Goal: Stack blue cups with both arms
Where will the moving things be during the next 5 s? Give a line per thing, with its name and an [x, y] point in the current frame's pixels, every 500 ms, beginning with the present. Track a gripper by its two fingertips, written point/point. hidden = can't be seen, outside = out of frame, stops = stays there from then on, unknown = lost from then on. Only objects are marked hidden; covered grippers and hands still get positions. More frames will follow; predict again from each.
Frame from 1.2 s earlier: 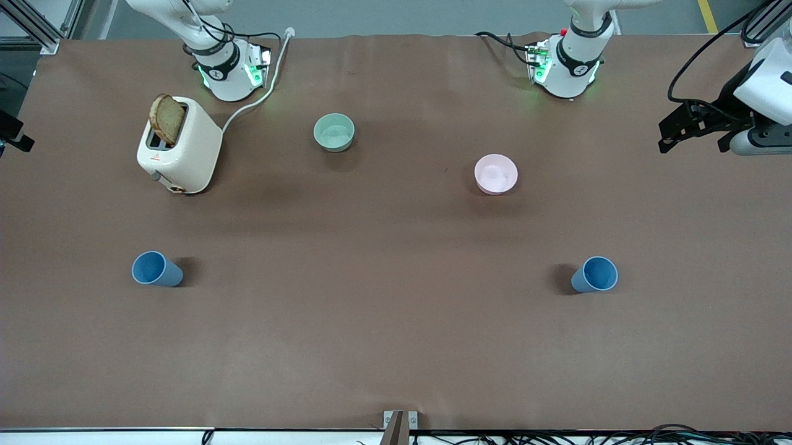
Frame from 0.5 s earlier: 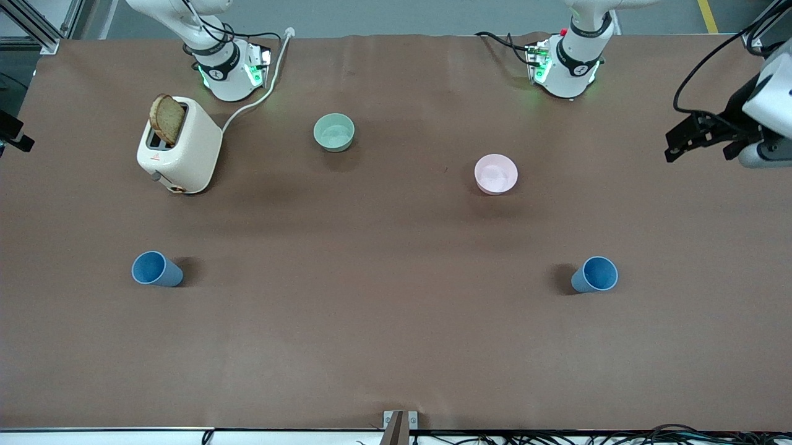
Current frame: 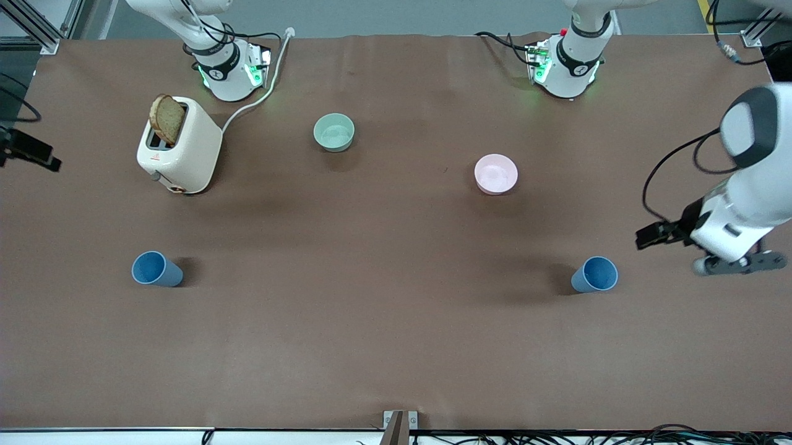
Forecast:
blue cup: [157, 269] [157, 269] [157, 269] [157, 269] [152, 265] [145, 258] [153, 248] [206, 250] [300, 229] [379, 210] [399, 208]
blue cup: [594, 274] [594, 274] [594, 275] [578, 277] [509, 261] [428, 237] [407, 231] [400, 231] stops
robot's left gripper: [640, 245]/[683, 241] [612, 278]/[646, 275] [604, 278]/[618, 276] [601, 280]/[603, 280] [512, 266]/[514, 266] [441, 237]/[443, 237] [416, 228]/[418, 228] [405, 232]/[416, 230] [460, 278]/[497, 266] [604, 291]/[649, 276] [680, 210]/[738, 200]
robot's right gripper: [6, 162]/[57, 167] [76, 229]/[118, 229] [105, 255]/[142, 254] [126, 265]/[150, 264] [141, 268]/[144, 268] [127, 260]/[129, 260] [132, 250]/[134, 250] [191, 249]/[193, 249] [281, 230]/[282, 231] [377, 202]/[379, 202] [387, 203]/[389, 204]

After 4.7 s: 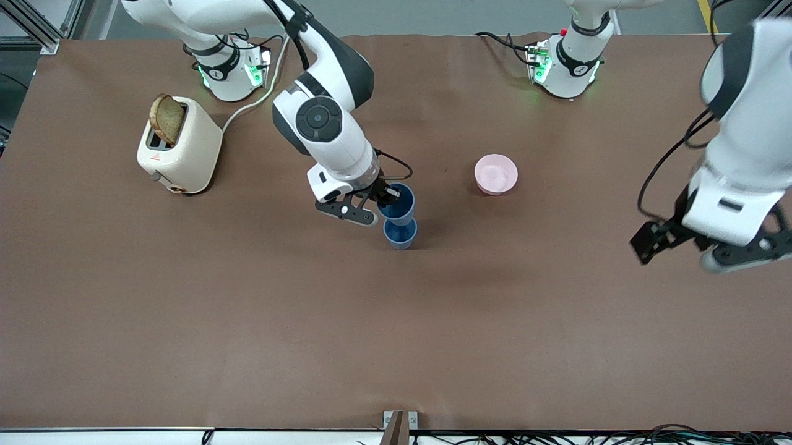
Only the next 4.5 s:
blue cup: [396, 205] [401, 210] [401, 214] [400, 215] [400, 217] [400, 221] [400, 225] stops
robot's left gripper: [645, 258]/[697, 245] [704, 180]/[763, 173] [677, 152]/[734, 149] [669, 133]/[723, 131] [655, 131]/[710, 131] [657, 132]/[711, 132] [655, 134]/[710, 134] stops
robot's right gripper: [382, 202]/[384, 203] [388, 207]/[389, 208] [388, 212]/[389, 212] [387, 214]/[388, 214] [385, 215]/[387, 216] [383, 218]/[385, 218] [385, 221]/[388, 221] [383, 222]/[390, 223] [326, 218]/[355, 229] [132, 190]/[174, 209]

